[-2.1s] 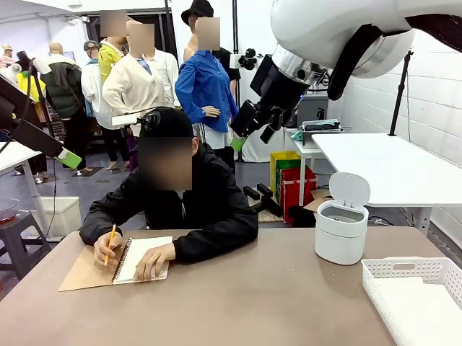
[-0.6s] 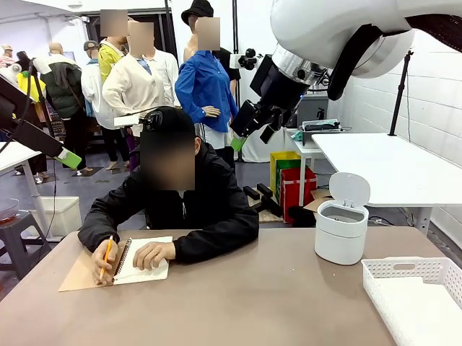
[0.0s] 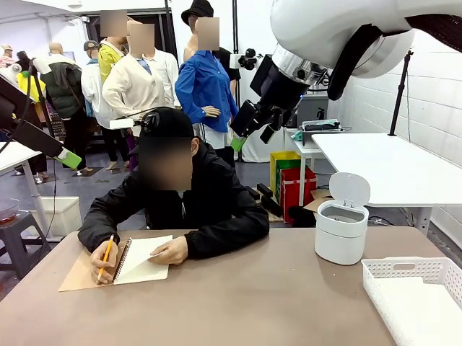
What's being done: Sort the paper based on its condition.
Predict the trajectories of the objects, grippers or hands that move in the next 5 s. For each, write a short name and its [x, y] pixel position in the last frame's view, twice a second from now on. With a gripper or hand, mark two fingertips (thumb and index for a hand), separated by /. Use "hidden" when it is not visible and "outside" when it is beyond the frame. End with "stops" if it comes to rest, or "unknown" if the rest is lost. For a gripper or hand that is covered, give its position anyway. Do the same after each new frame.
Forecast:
white notebook sheet: [144, 259] [144, 256] [144, 254] [145, 248] [150, 243] [158, 240] [164, 238] [165, 238] [163, 236] [150, 235] [153, 229]
orange pencil: [105, 257] [106, 258] [106, 259] [105, 259] [104, 260] [105, 260] [106, 260] [106, 258] [107, 249] [121, 236] [130, 232]
hand on the left: [112, 262]/[113, 266] [112, 263]/[112, 268] [111, 265]/[110, 270] [110, 266]/[109, 270] [110, 266]/[109, 270] [111, 266]/[111, 270] [112, 266]/[112, 270] [112, 263]/[112, 268] [116, 247]/[115, 257] [127, 231]/[135, 242] [135, 228]/[144, 236]
hand on the right: [150, 254]/[148, 261] [155, 254]/[150, 262] [158, 249]/[149, 257] [161, 243]/[152, 253] [166, 240]/[157, 250] [173, 240]/[165, 248] [178, 241]/[171, 247] [178, 240]/[172, 247] [178, 236]/[172, 245] [175, 225]/[172, 239] [180, 232]/[174, 238]

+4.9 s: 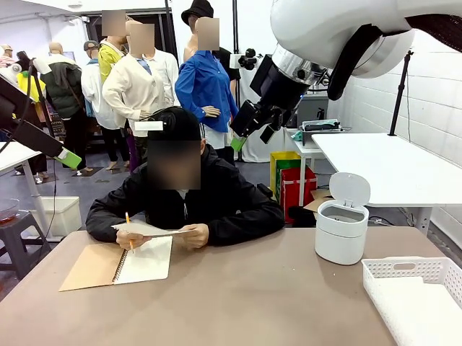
white notebook sheet: [152, 231] [168, 222] [223, 219] [234, 221] [246, 223] [247, 224] stops
orange pencil: [130, 233] [128, 232] [119, 233] [127, 235] [135, 237] [136, 238] [138, 239] [140, 241] [139, 242] [135, 236] [136, 238]
hand on the left: [135, 228]/[144, 237] [134, 228]/[141, 234] [125, 232]/[128, 238] [132, 237]/[135, 244] [139, 241]/[142, 250] [140, 242]/[144, 250] [142, 242]/[145, 250] [145, 244]/[147, 252] [144, 245]/[145, 252] [139, 239]/[142, 247] [141, 241]/[143, 248]
hand on the right: [178, 230]/[173, 236] [192, 235]/[185, 241] [226, 227]/[220, 232] [233, 225]/[227, 233] [239, 223]/[235, 234] stops
robot's right gripper: [262, 142]/[235, 148] [262, 142]/[235, 148] [262, 142]/[235, 148] [262, 142]/[235, 148] [262, 142]/[235, 148] [271, 157]/[241, 159] [287, 181]/[254, 168] [294, 199]/[263, 177] [296, 205]/[265, 184] [294, 218]/[266, 193] [288, 236]/[263, 209]

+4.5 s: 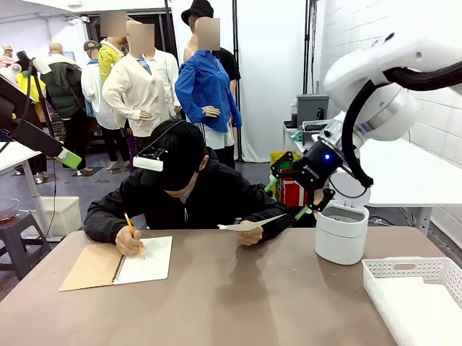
white notebook sheet: [250, 225] [250, 225] [250, 225] [250, 225] [250, 225] [250, 226] [262, 208] [282, 178] [307, 154] [344, 152] [378, 175]
hand on the right: [241, 223]/[237, 234] [241, 223]/[237, 234] [241, 223]/[237, 234] [240, 223]/[237, 234] [240, 223]/[237, 234] [240, 223]/[237, 235] [240, 226]/[236, 234] [239, 229]/[232, 232] [220, 240]/[215, 245] [208, 247]/[204, 254] [208, 247]/[204, 254]
robot's right gripper: [294, 218]/[266, 193] [288, 236]/[263, 209] [280, 242]/[255, 214] [271, 245]/[255, 225] [260, 237]/[256, 232] [257, 234]/[257, 234] [257, 213]/[257, 212] [277, 174]/[277, 174] [309, 142]/[309, 142] [347, 151]/[346, 151] [384, 177]/[383, 177]

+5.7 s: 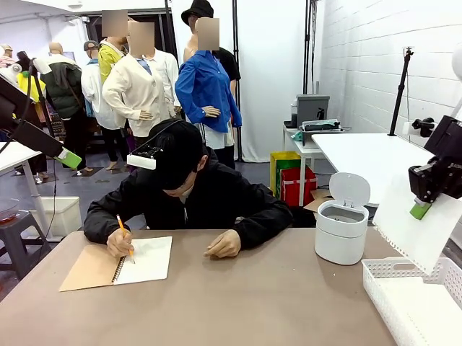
white notebook sheet: [419, 220] [415, 230] [422, 267] [426, 296] [419, 294] [420, 299] [424, 304] [424, 315] stops
orange pencil: [126, 239] [127, 243] [126, 244] [122, 245] [123, 246] [125, 243] [126, 239] [128, 238] [133, 234] [134, 235] [130, 234]
hand on the left: [131, 241]/[132, 249] [131, 244]/[133, 252] [130, 246]/[131, 254] [126, 247]/[128, 256] [128, 248]/[129, 257] [129, 245]/[131, 253] [131, 240]/[133, 248] [132, 239]/[134, 247] [138, 237]/[141, 244] [139, 237]/[142, 244] [134, 236]/[137, 243]
robot's right gripper: [418, 218]/[418, 218] [417, 227]/[417, 227] [431, 263]/[431, 263] [432, 295]/[431, 295] [425, 294]/[425, 294] [434, 298]/[421, 294] [453, 293]/[419, 286] outside/[432, 278] outside/[432, 257] outside/[432, 257] [418, 236]/[386, 241]

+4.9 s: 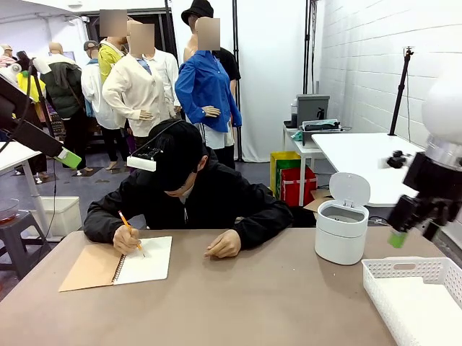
orange pencil: [132, 234] [119, 236] [105, 255] [111, 258] [111, 256] [112, 255] [118, 256] [126, 257] [129, 254] [131, 249] [133, 244]
hand on the left: [136, 236]/[139, 244] [124, 237]/[126, 245] [109, 253]/[109, 264] [116, 257]/[117, 267] [117, 256]/[117, 266] [117, 255]/[118, 264] [125, 256]/[123, 266] [133, 258]/[130, 268] [137, 254]/[134, 263] [141, 250]/[137, 255] [144, 245]/[141, 248]
hand on the right: [208, 247]/[204, 254] [204, 247]/[201, 255] [180, 250]/[180, 262] [140, 264]/[142, 283] [142, 262]/[141, 278] [144, 260]/[141, 273] [144, 257]/[142, 267] [144, 254]/[143, 261] [144, 252]/[144, 258] [146, 251]/[144, 256] [147, 249]/[145, 253]
robot's right gripper: [434, 243]/[401, 248] [370, 206]/[345, 211] [320, 165]/[296, 168] [299, 143]/[275, 145] [291, 138]/[269, 141] [293, 138]/[270, 140] [293, 138]/[270, 140] [292, 137]/[270, 140] [289, 133]/[265, 132] [286, 132]/[262, 130] [283, 131]/[259, 130]

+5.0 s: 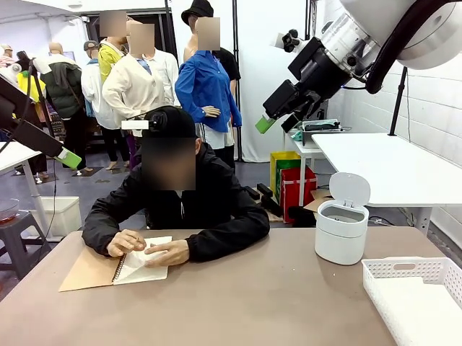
white notebook sheet: [144, 257] [144, 257] [144, 257] [144, 257] [144, 257] [144, 257] [143, 256] [143, 254] [144, 251] [151, 245] [171, 235]
orange pencil: [133, 244] [132, 252] [130, 259] [130, 259] [131, 255] [130, 244] [115, 248] [98, 266] [98, 266] [97, 266] [106, 260]
hand on the left: [144, 245]/[141, 248] [143, 252]/[139, 258] [141, 259]/[137, 269] [142, 258]/[138, 268] [144, 254]/[141, 262] [144, 243]/[140, 249] [127, 249]/[125, 254] [108, 269]/[112, 276] [107, 269]/[112, 276] [106, 270]/[109, 277] [116, 262]/[119, 272]
hand on the right: [147, 249]/[145, 253] [149, 249]/[145, 255] [150, 249]/[146, 257] [147, 251]/[144, 259] [147, 250]/[144, 258] [149, 249]/[143, 258] [154, 248]/[147, 262] [159, 244]/[151, 260] [160, 240]/[156, 253] [165, 237]/[166, 244] [183, 235]/[175, 245]

